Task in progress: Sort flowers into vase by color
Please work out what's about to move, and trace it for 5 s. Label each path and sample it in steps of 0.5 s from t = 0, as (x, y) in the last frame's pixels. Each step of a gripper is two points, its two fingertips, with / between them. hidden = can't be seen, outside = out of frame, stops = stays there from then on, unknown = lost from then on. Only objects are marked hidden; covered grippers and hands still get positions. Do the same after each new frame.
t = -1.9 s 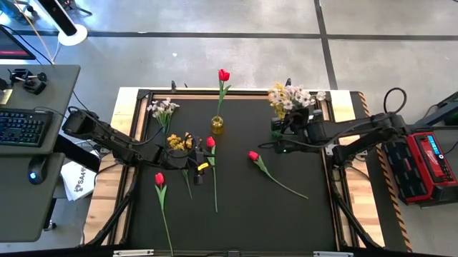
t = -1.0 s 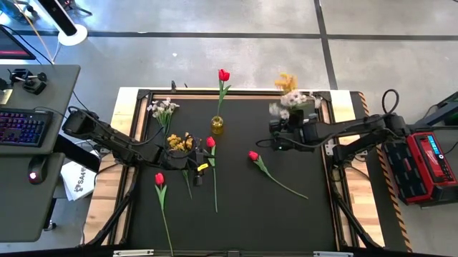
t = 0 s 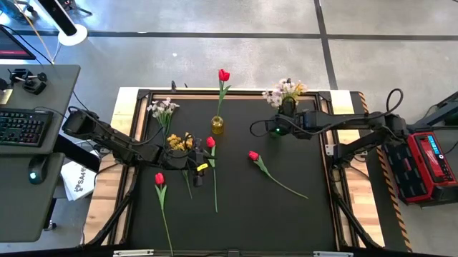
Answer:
left gripper: (218, 158)/(215, 168) (218, 158)/(215, 168) (218, 158)/(215, 168) (218, 158)/(215, 168) (218, 158)/(215, 168) (218, 160)/(215, 169) (218, 160)/(215, 170) (218, 162)/(215, 172) (215, 160)/(213, 170) (209, 154)/(207, 164) (202, 160)/(199, 172)
right gripper: (282, 111)/(285, 111) (282, 112)/(285, 111) (281, 112)/(284, 111) (280, 112)/(283, 111) (278, 112)/(282, 111) (276, 114)/(283, 113) (276, 111)/(288, 109) (276, 138)/(288, 134) (263, 160)/(274, 155) (237, 152)/(246, 145) (228, 152)/(237, 145)

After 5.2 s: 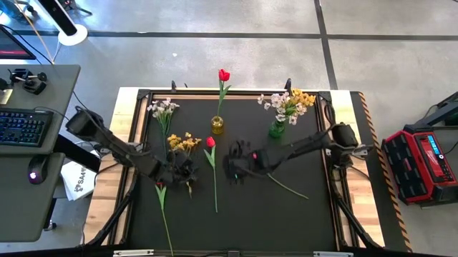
red tulip: (213, 164) (213, 164) (213, 163) (214, 161) (216, 152) (216, 131) (216, 110) (218, 102) (223, 101) (223, 106) (228, 105)
left gripper: (199, 166)/(195, 178) (213, 167)/(208, 178) (215, 164)/(212, 168) (215, 161)/(214, 163) (217, 150)/(217, 153) (217, 130)/(217, 132) (217, 110)/(217, 112) (220, 101)/(220, 103) (224, 100)/(225, 102) (225, 103)/(226, 105) (221, 107)/(220, 116)
right gripper: (229, 153)/(239, 148) (248, 163)/(259, 161) (248, 164)/(260, 162) (253, 168)/(264, 165) (259, 173)/(271, 170) (260, 176)/(272, 172) (262, 178)/(272, 173) stops

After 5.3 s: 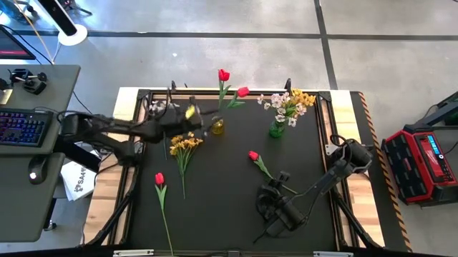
yellow flower bunch: (184, 153) (184, 153) (184, 153) (184, 153) (184, 153) (185, 153) (201, 158) (208, 158) (230, 166) stops
left gripper: (219, 109)/(216, 122) (200, 146)/(198, 158) (190, 168)/(185, 178) (186, 172)/(179, 181) (182, 175)/(174, 183) (192, 173)/(182, 177) (192, 171)/(188, 173) (195, 168)/(194, 171) (216, 174)/(215, 176) (221, 167)/(221, 169) (223, 161)/(223, 164)
right gripper: (264, 182)/(275, 178) (258, 176)/(269, 173) (254, 169)/(266, 166) (244, 172)/(254, 166) (234, 174)/(242, 166) (232, 185)/(240, 176) (237, 190)/(246, 180) (260, 184)/(271, 178) (269, 183)/(280, 176) (260, 186)/(269, 176) (242, 178)/(247, 168)

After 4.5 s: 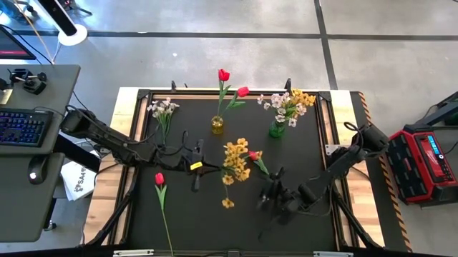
yellow flower bunch: (230, 166) (231, 166) (227, 172) (226, 172) (229, 170) (233, 169) (237, 168) (257, 172) (279, 151) (311, 127) (310, 116)
left gripper: (221, 167)/(221, 169) (223, 161)/(223, 164) (222, 163)/(222, 165) (221, 165)/(221, 167) (221, 165)/(221, 168) (222, 164)/(221, 172) (223, 164)/(221, 176) (220, 165)/(218, 175) (225, 168)/(223, 178) (229, 170)/(228, 179) (229, 170)/(228, 179)
right gripper: (260, 186)/(269, 176) (242, 178)/(247, 168) (230, 176)/(233, 164) (227, 174)/(229, 166) (228, 171)/(228, 168) (233, 173)/(234, 170) (238, 175)/(239, 172) (261, 178)/(263, 175) (284, 160)/(286, 158) (308, 139)/(311, 138) (306, 127)/(309, 126)

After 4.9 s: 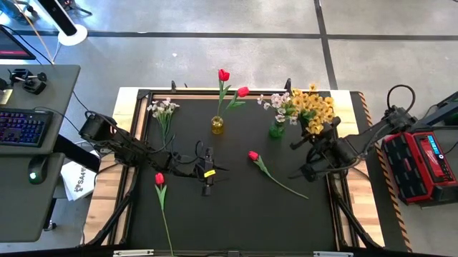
yellow flower bunch: (311, 116) (307, 113) (296, 116) (302, 111) (304, 108) (305, 107) (300, 108) (295, 109) (289, 110) (284, 111) (285, 110)
right gripper: (306, 128)/(309, 126) (305, 125)/(308, 124) (298, 127)/(300, 125) (298, 121)/(301, 119) (297, 117)/(299, 115) (296, 116)/(298, 114) (293, 117)/(295, 115) (290, 118)/(292, 116) (285, 119)/(287, 117) stops

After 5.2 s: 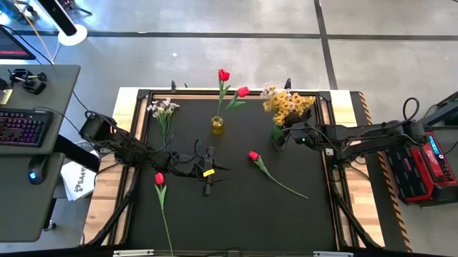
yellow flower bunch: (286, 111) (286, 111) (286, 112) (285, 112) (283, 113) (285, 115) (286, 116) (285, 119) stops
right gripper: (282, 120)/(284, 118) (282, 119)/(284, 117) (283, 118)/(285, 116) (282, 118)/(284, 116) (281, 120)/(283, 118) (282, 119)/(284, 117) (283, 119)/(286, 117) (283, 122)/(286, 117) (283, 124)/(286, 115) (289, 127)/(293, 114) (295, 130)/(298, 116)

